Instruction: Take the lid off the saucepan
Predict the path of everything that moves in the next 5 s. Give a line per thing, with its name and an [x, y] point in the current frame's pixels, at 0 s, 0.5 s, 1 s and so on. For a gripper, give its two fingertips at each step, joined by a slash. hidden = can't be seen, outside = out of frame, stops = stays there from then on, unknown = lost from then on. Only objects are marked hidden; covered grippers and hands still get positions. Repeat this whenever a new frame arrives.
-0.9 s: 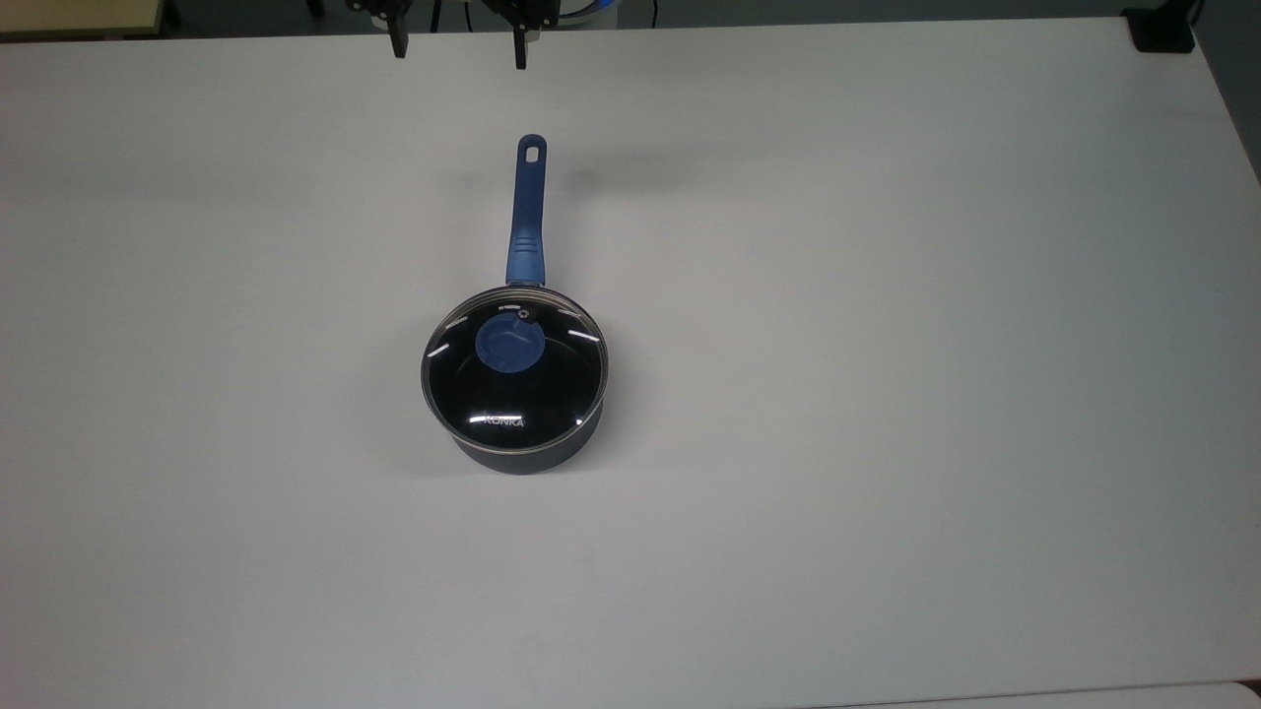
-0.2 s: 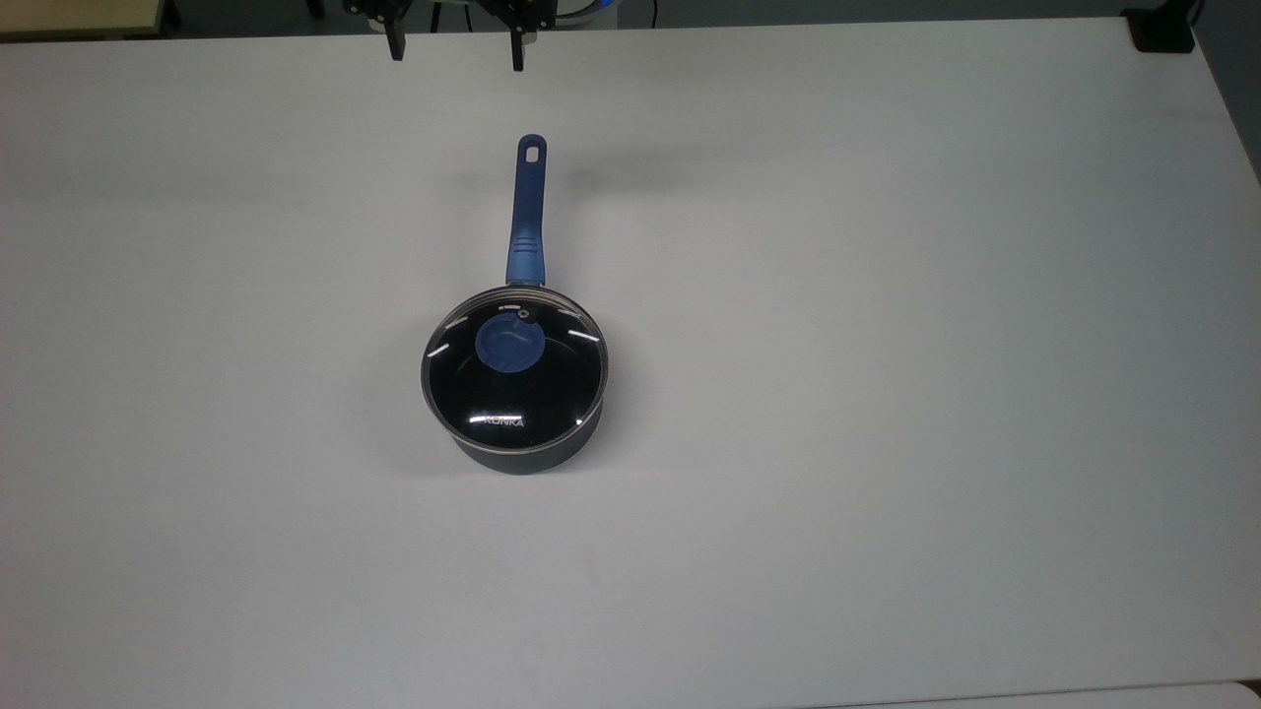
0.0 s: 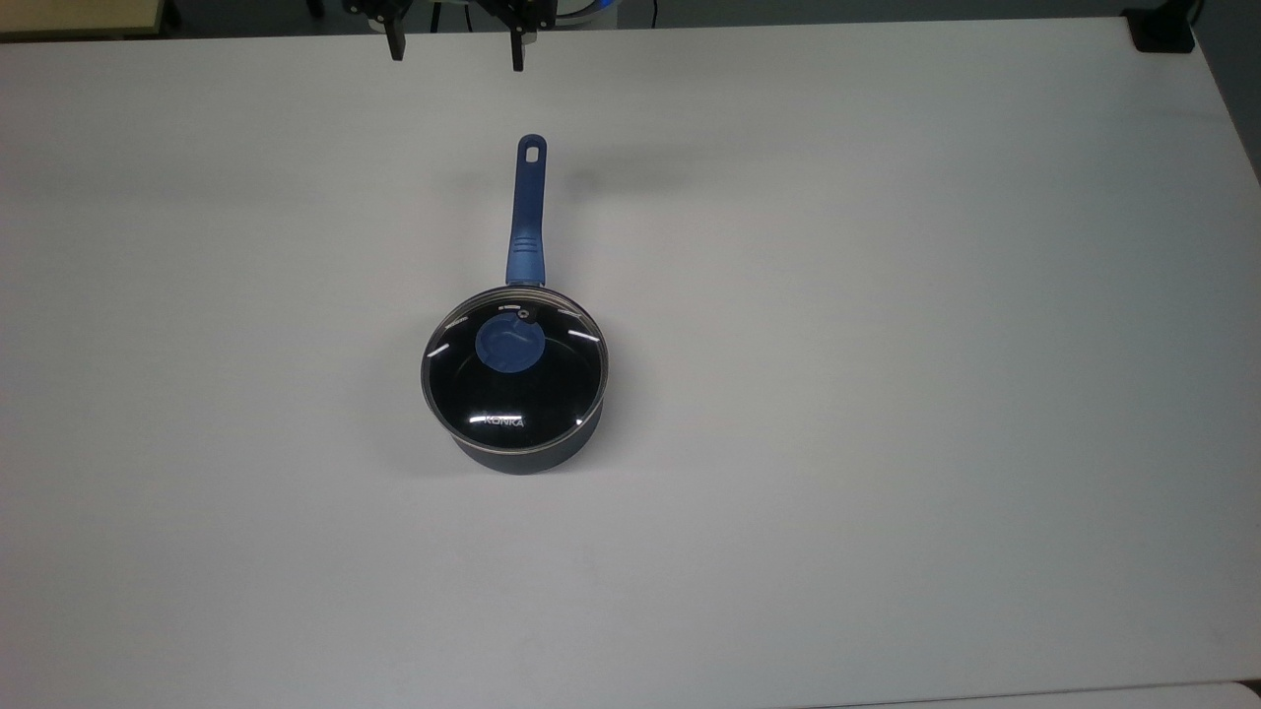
glass lid with blue knob: [514, 368] [514, 368] [514, 368] [514, 368] [514, 368] [513, 368] [509, 367] [549, 262] [628, 163] [653, 153] [638, 187]
gripper: [406, 59]/[513, 67] [387, 62]/[494, 70] [391, 176]/[492, 194] [458, 291]/[544, 321] [469, 334]/[551, 372] [478, 354]/[535, 382] [475, 353]/[533, 381] [496, 252]/[558, 277] [611, 135]/[674, 148] [634, 154]/[690, 159] [617, 187]/[671, 189]

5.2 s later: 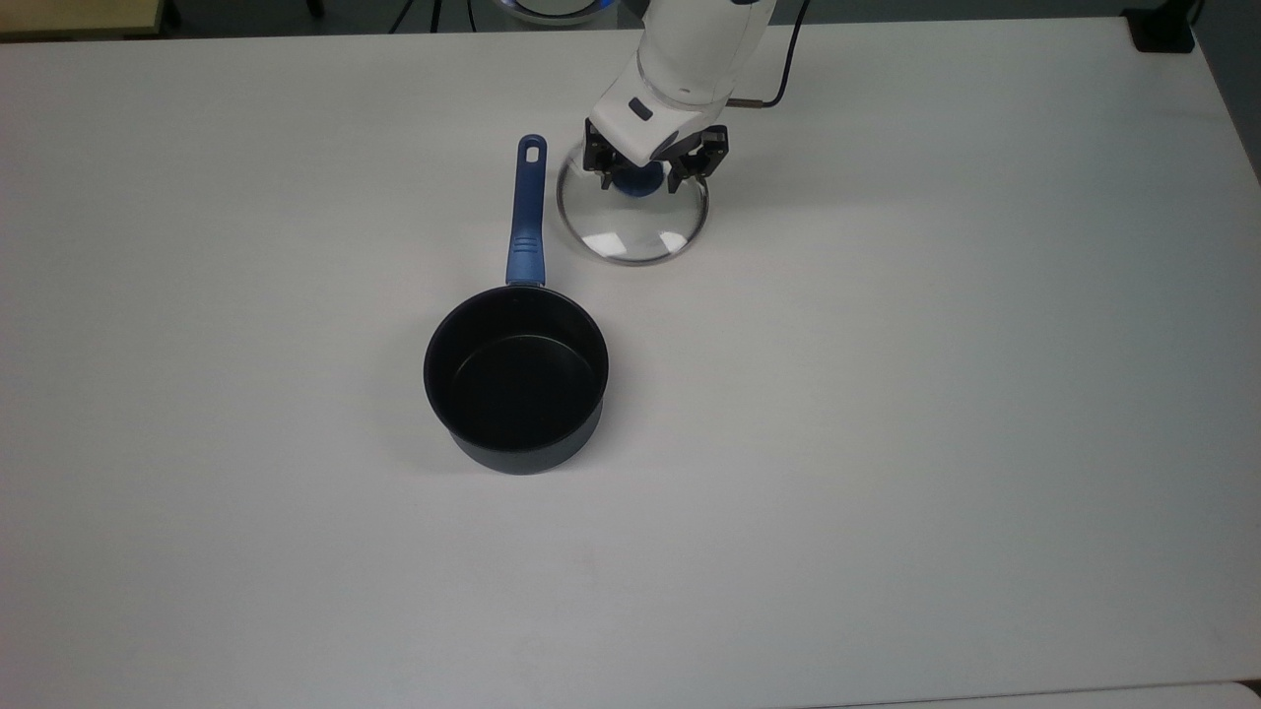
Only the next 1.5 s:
gripper: [613, 190]/[672, 193] [607, 180]/[688, 185] [622, 64]/[723, 76] [414, 21]/[516, 47]

